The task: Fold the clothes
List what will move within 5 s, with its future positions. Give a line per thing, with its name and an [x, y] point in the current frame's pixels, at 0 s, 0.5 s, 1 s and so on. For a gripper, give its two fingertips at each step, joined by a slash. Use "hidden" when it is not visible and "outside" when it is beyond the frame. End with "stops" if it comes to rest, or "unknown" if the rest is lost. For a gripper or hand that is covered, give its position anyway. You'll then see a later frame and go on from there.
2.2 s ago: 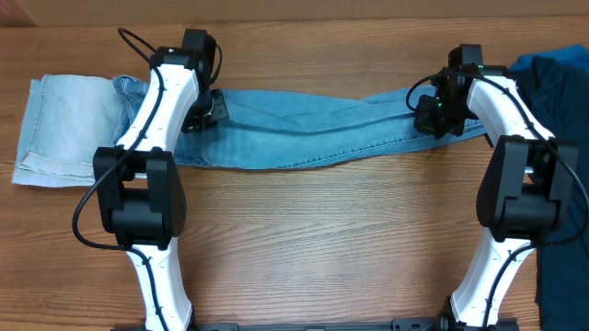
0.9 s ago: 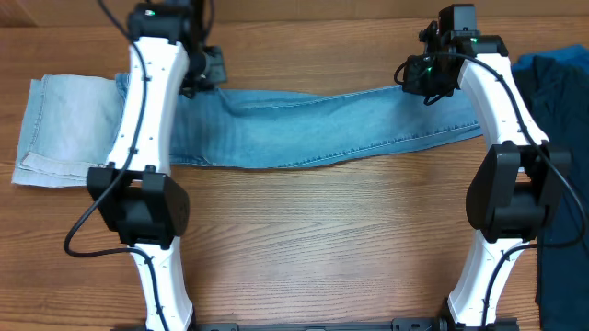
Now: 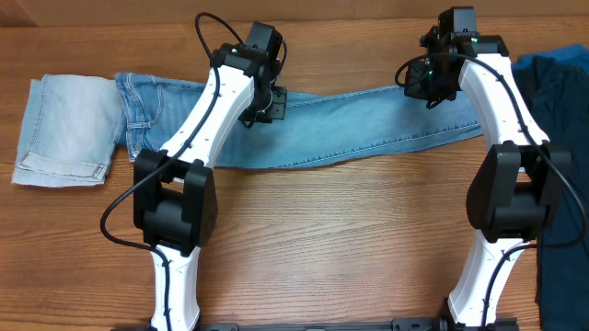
blue jeans with frayed hems: [293, 125] [293, 125] [293, 125] [293, 125] [296, 123] [298, 121] [298, 121] [300, 121] [303, 121] [315, 118] [316, 118]
robot's left gripper: [268, 117]/[268, 117] [269, 101]/[270, 101] [222, 61]/[223, 61] [167, 98]/[168, 97] [180, 103]/[180, 102] [180, 89]/[180, 89] [196, 62]/[196, 62] [251, 108]/[251, 108] [208, 108]/[208, 108] [169, 112]/[169, 112] [153, 86]/[156, 86]
robot's right gripper: [410, 92]/[410, 92] [410, 92]/[411, 92] [410, 93]/[411, 93] [411, 95]/[411, 95] [411, 97]/[411, 97] [409, 97]/[412, 98] [368, 95]/[368, 95] [336, 107]/[336, 106] [379, 110]/[379, 110] [433, 109]/[433, 109] [444, 92]/[467, 98]

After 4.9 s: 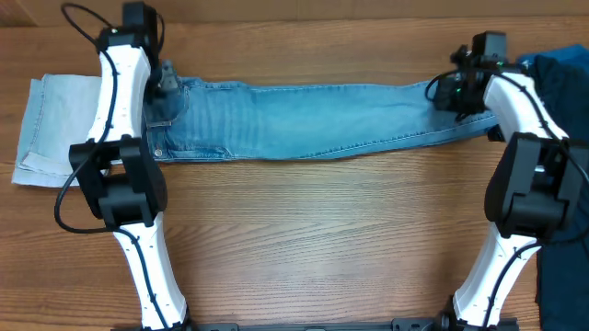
blue jeans with frayed hems: [316, 118] [316, 118] [316, 118] [314, 118] [312, 118] [311, 118] [292, 118] [268, 118] [261, 121] stops
robot's left gripper: [156, 96]/[156, 96] [182, 109]/[193, 108] [172, 111]/[183, 110] [152, 115]/[161, 114] [152, 115]/[161, 114] [151, 116]/[161, 115] [155, 116]/[162, 115] [171, 100]/[178, 98] [174, 101]/[181, 99] [168, 83]/[176, 81] [233, 88]/[248, 82]
robot's right gripper: [435, 99]/[453, 103] [486, 115]/[508, 133] [465, 126]/[483, 144] [472, 120]/[491, 137] [468, 111]/[481, 127] [472, 119]/[472, 120] [440, 71]/[440, 71] [356, 108]/[356, 108] [330, 129]/[332, 128] [303, 140]/[318, 133] [322, 105]/[341, 98]

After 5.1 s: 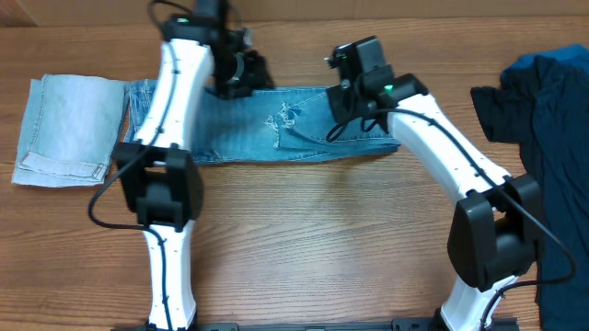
robot's left gripper: [253, 94]/[273, 87] [275, 121]/[297, 114] [278, 133]/[297, 124] [297, 118]/[297, 118] [285, 103]/[285, 103] [264, 105]/[265, 105] [257, 104]/[276, 99] [289, 81]/[303, 80] [281, 102]/[293, 102] [267, 86]/[279, 87] [248, 81]/[258, 81]
robot's right gripper: [334, 103]/[353, 98] [372, 98]/[390, 96] [371, 95]/[388, 93] [373, 95]/[386, 94] [374, 95]/[385, 94] [370, 108]/[379, 107] [367, 122]/[375, 121] [366, 123]/[375, 122] [364, 134]/[379, 134] [370, 157]/[385, 157] [367, 152]/[390, 153]

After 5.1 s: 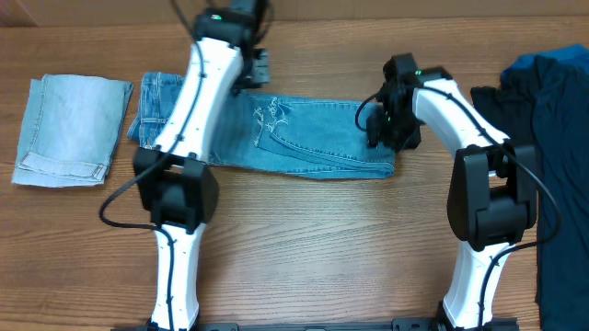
blue jeans with frayed hems: [257, 128] [257, 128] [257, 128] [255, 128] [251, 131] [273, 126] [317, 116] [362, 106] [346, 99] [338, 97] [338, 97]
robot's left gripper: [236, 84]/[247, 83] [163, 91]/[175, 86] [163, 96]/[177, 90] [170, 83]/[199, 75] [174, 87]/[200, 79] [175, 87]/[200, 80] [182, 53]/[209, 46] [177, 46]/[208, 39] [211, 43]/[211, 43] [323, 90]/[323, 90] [357, 122]/[357, 122]
robot's right gripper: [369, 144]/[392, 145] [379, 128]/[405, 130] [385, 117]/[412, 122] [376, 133]/[400, 137] [363, 149]/[370, 151] [365, 137]/[366, 138] [447, 122]/[447, 122] [467, 84]/[467, 84] [417, 65]/[418, 65] [405, 65]/[406, 65] [405, 67]/[406, 67]

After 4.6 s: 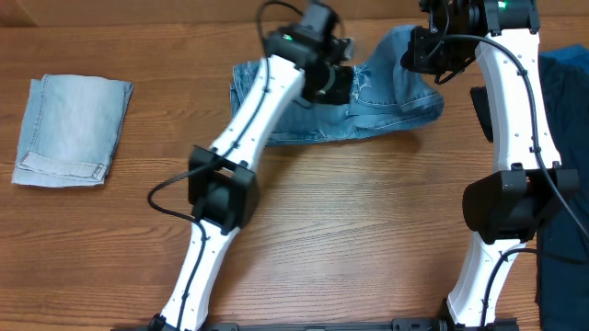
blue jeans with frayed hems: [338, 97] [338, 98] [338, 98] [326, 100] [308, 103] [300, 104] [300, 104] [300, 104] [300, 105] [294, 104] [293, 103]
robot's left gripper: [347, 98]/[347, 98] [362, 130]/[362, 130] [342, 94]/[342, 94] [230, 41]/[230, 41] [212, 42]/[212, 42] [209, 45]/[210, 45] [220, 52]/[220, 52] [266, 71]/[266, 71] [262, 84]/[262, 84] [242, 84]/[242, 84] [230, 58]/[232, 58]
robot's right gripper: [405, 65]/[406, 65] [405, 67]/[406, 68] [405, 69]/[406, 69] [361, 71]/[361, 71] [298, 77]/[298, 76] [264, 86]/[266, 85] [258, 79]/[291, 72] [319, 87]/[320, 87] [301, 117]/[301, 117] [303, 160]/[303, 160] [294, 140]/[295, 140]

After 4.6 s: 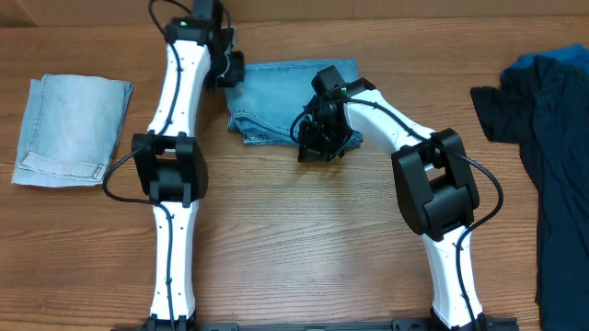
blue jeans with frayed hems: [293, 103] [293, 103] [293, 103] [292, 103] [292, 103] [294, 104] [295, 106] [298, 109] [314, 114] stops
robot's left gripper: [235, 83]/[235, 83] [232, 60]/[233, 60] [234, 72]/[236, 72] [240, 73]/[242, 73] [231, 18]/[233, 18] [261, 61]/[263, 61] [261, 68]/[264, 68] [253, 54]/[256, 54] [241, 63]/[241, 63] [253, 102]/[253, 102] [267, 108]/[268, 108]
robot's right gripper: [302, 162]/[302, 162] [288, 127]/[288, 127] [250, 122]/[250, 122] [248, 141]/[248, 141] [244, 144]/[245, 144] [331, 98]/[331, 99] [345, 142]/[345, 142] [353, 144]/[353, 145] [371, 134]/[371, 134] [320, 74]/[320, 74] [299, 98]/[299, 98]

